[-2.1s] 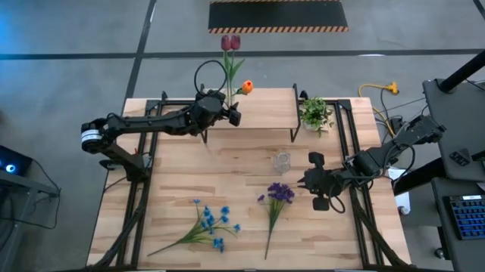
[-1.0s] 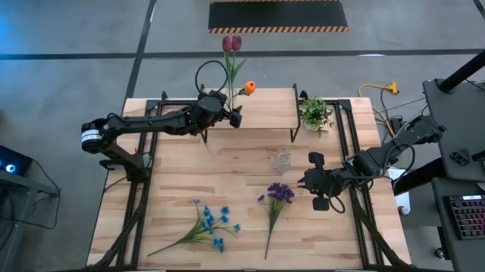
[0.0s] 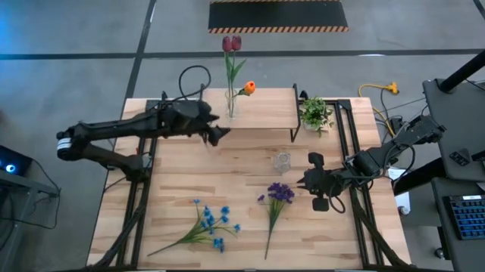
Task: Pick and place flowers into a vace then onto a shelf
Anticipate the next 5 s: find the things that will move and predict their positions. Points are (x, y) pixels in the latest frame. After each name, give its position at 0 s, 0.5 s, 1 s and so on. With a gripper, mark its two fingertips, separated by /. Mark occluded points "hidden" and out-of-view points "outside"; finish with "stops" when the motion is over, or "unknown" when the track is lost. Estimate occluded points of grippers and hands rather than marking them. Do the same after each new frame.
blue flower sprig: (205, 229) (205, 229) (205, 229) (205, 229) (205, 229) (205, 229) (206, 228) (207, 224) (211, 213) (226, 194) (238, 185)
robot's left gripper: (219, 117)/(229, 129) (208, 180)/(210, 193) (192, 230)/(197, 246) (187, 242)/(194, 262) (181, 229)/(188, 249) (179, 229)/(186, 248) (175, 231)/(181, 245) (183, 232)/(186, 239) (197, 228)/(200, 230) (222, 215)/(224, 216) (235, 201)/(237, 202)

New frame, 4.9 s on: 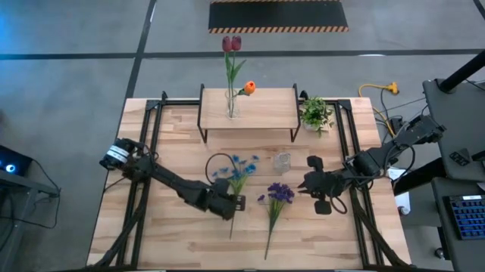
blue flower sprig: (237, 184) (244, 188) (254, 181) (247, 185) (230, 190) (231, 192) (231, 192) (230, 191) (229, 190) (240, 178) (255, 160)
robot's left gripper: (235, 202)/(238, 202) (236, 205)/(238, 206) (248, 194)/(250, 195) (237, 197)/(237, 197) (219, 205)/(221, 206) (215, 204)/(223, 209) (221, 197)/(230, 202) (221, 198)/(227, 202) (225, 199)/(226, 199) (235, 189)/(235, 189) (256, 177)/(256, 178)

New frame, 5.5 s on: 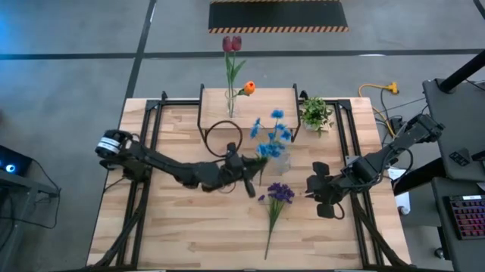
blue flower sprig: (269, 143) (280, 135) (290, 128) (295, 129) (296, 133) stops
robot's left gripper: (267, 158)/(267, 159) (278, 148)/(279, 149) (292, 139)/(293, 140) (292, 139)/(293, 140) (292, 142)/(293, 143) (291, 140)/(292, 143) (289, 138)/(294, 146) (284, 140)/(288, 149) (274, 168)/(277, 176) (269, 202)/(271, 210) (241, 220)/(243, 228)
robot's right gripper: (306, 196)/(306, 194) (311, 200)/(311, 198) (314, 204)/(314, 201) (315, 204)/(315, 201) (315, 204)/(315, 201) (314, 205)/(314, 202) (314, 205)/(314, 203) (315, 206)/(315, 203) (314, 204)/(314, 201) (314, 203)/(314, 201) (308, 210)/(308, 208)

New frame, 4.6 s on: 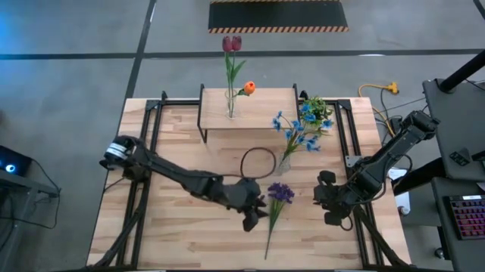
purple flower sprig: (276, 209) (276, 209) (276, 209) (276, 209) (276, 209) (276, 209) (276, 209) (276, 209) (277, 210) (270, 213) (258, 212)
robot's left gripper: (266, 206)/(268, 214) (231, 219)/(233, 228) (209, 200)/(209, 209) (195, 190)/(196, 198) (194, 184)/(194, 192) (194, 182)/(193, 191) (193, 179)/(193, 188) stops
robot's right gripper: (314, 203)/(314, 201) (305, 215)/(305, 212) (287, 231)/(288, 229) (293, 223)/(295, 222) (278, 228)/(283, 226) (265, 223)/(274, 222) (271, 219)/(280, 218) (272, 216)/(281, 215) (274, 217)/(279, 217) (272, 220)/(272, 220) (262, 220)/(262, 220)

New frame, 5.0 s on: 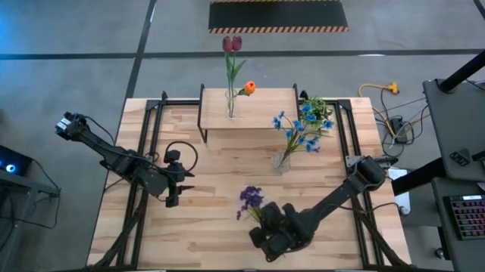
purple flower sprig: (258, 212) (251, 199) (263, 185) (267, 177) (280, 159) (287, 144) (289, 139) stops
robot's right gripper: (262, 220)/(262, 220) (251, 204)/(252, 204) (260, 188)/(260, 188) (264, 179)/(265, 179) (278, 160)/(278, 160) (285, 144)/(286, 144) (285, 142)/(285, 142) stops

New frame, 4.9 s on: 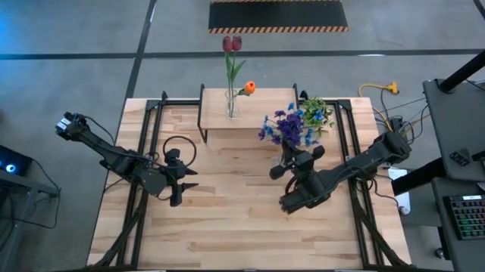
purple flower sprig: (287, 137) (287, 135) (287, 136) (287, 138) (287, 140) (287, 143) (286, 146) (285, 151) (281, 164) (276, 163) (270, 161)
robot's right gripper: (284, 140)/(284, 140) (283, 139)/(284, 139) (283, 139)/(284, 139) (283, 140)/(283, 140) (283, 145)/(283, 145) (283, 148)/(283, 147) (282, 151)/(283, 151) (281, 153)/(282, 152) (278, 164)/(283, 160) (275, 167)/(280, 164) (281, 164)/(288, 160)

